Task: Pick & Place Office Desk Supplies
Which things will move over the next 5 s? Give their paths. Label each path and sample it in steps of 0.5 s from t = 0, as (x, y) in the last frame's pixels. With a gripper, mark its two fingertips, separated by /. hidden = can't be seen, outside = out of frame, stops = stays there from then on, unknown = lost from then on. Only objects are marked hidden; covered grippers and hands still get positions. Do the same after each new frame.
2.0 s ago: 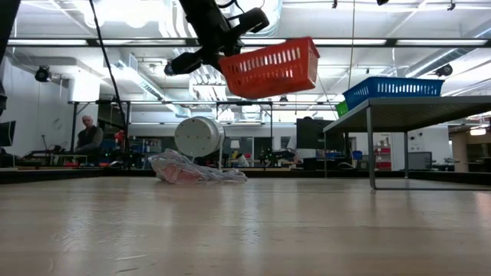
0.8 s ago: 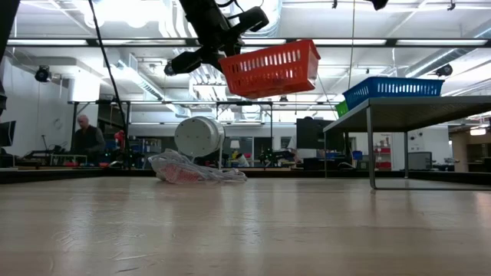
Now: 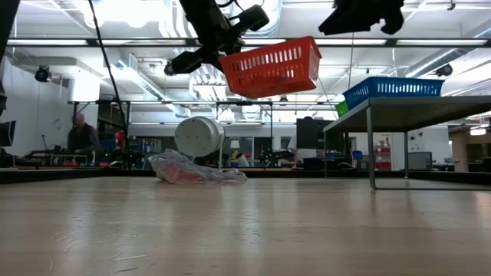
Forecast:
red plastic basket: (272, 68) (272, 67) (272, 66) (272, 65) (273, 62) (274, 59) stops
robot's left gripper: (239, 85)/(241, 84) (239, 85)/(241, 84) (239, 85)/(242, 84) (240, 85)/(242, 84) (240, 85)/(242, 84) (243, 83)/(245, 81) (247, 81)/(249, 79) (248, 80)/(250, 79) (249, 80)/(251, 78) (249, 80)/(251, 78) (246, 82)/(256, 75)
robot's right gripper: (322, 32)/(318, 30) (332, 40)/(325, 38) (328, 37)/(318, 36) (324, 53)/(314, 51) (318, 79)/(308, 77) (316, 64)/(313, 63) stops

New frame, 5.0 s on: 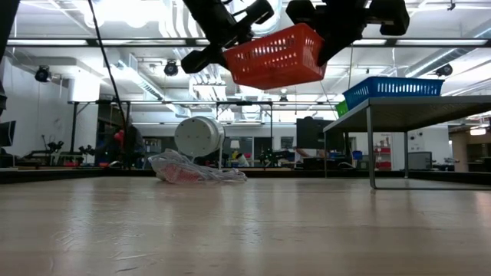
red plastic basket: (276, 58) (279, 58) (284, 63) (288, 80) (295, 83) (315, 68) (340, 43) (369, 39) (403, 32) (436, 33) (470, 34)
robot's left gripper: (246, 82)/(256, 75) (244, 81)/(262, 68) (245, 71)/(263, 56) (236, 35)/(250, 17) (211, 21)/(224, 3) (203, 20)/(217, 3) (201, 22)/(215, 8) (201, 22)/(215, 8) (201, 22)/(215, 8) (199, 23)/(213, 10) (203, 18)/(216, 5)
robot's right gripper: (317, 65)/(315, 64) (318, 65)/(316, 65) (324, 67)/(323, 67) (332, 78)/(331, 78) (341, 85)/(339, 84) (354, 61)/(353, 61) (400, 33)/(397, 34) (418, 11)/(415, 12) outside outside outside

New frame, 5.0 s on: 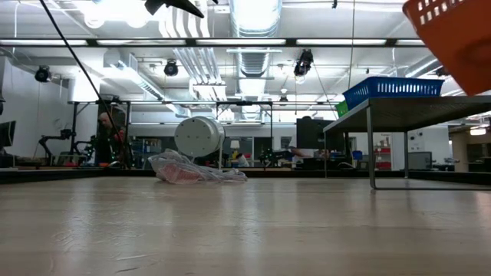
red plastic basket: (470, 34) (449, 39) (446, 43) (444, 52) (448, 63) (436, 71) (417, 71) (415, 74) stops
robot's right gripper: outside outside outside (435, 22)/(435, 22) (419, 46)/(420, 46) (410, 68)/(410, 68) (382, 63)/(382, 63) (379, 67)/(379, 67) (380, 74)/(381, 74) stops

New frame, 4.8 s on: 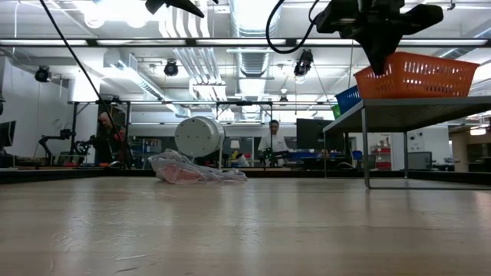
robot's right gripper: (380, 74)/(381, 74) (378, 75)/(379, 75) (369, 75)/(377, 75) (367, 75)/(379, 75) (363, 70)/(376, 70) (345, 27)/(356, 31) outside outside outside outside outside

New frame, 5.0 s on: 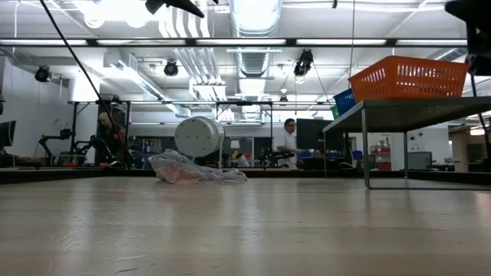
robot's left gripper: (203, 17)/(216, 4) (203, 17)/(216, 4) (203, 18)/(216, 5) (203, 18)/(216, 5) (203, 18)/(216, 5) (203, 17)/(217, 4) outside (97, 19)/(98, 5) (134, 111)/(146, 101) (156, 87)/(153, 75) (154, 102)/(156, 96)

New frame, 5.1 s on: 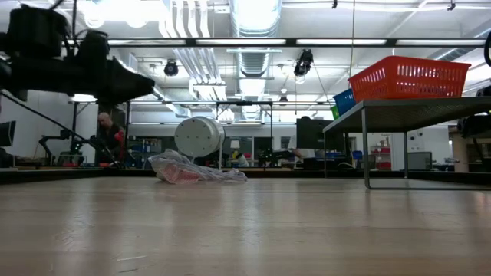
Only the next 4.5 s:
robot's left gripper: (154, 92)/(155, 85) (135, 87)/(131, 80) (133, 82)/(129, 73) stops

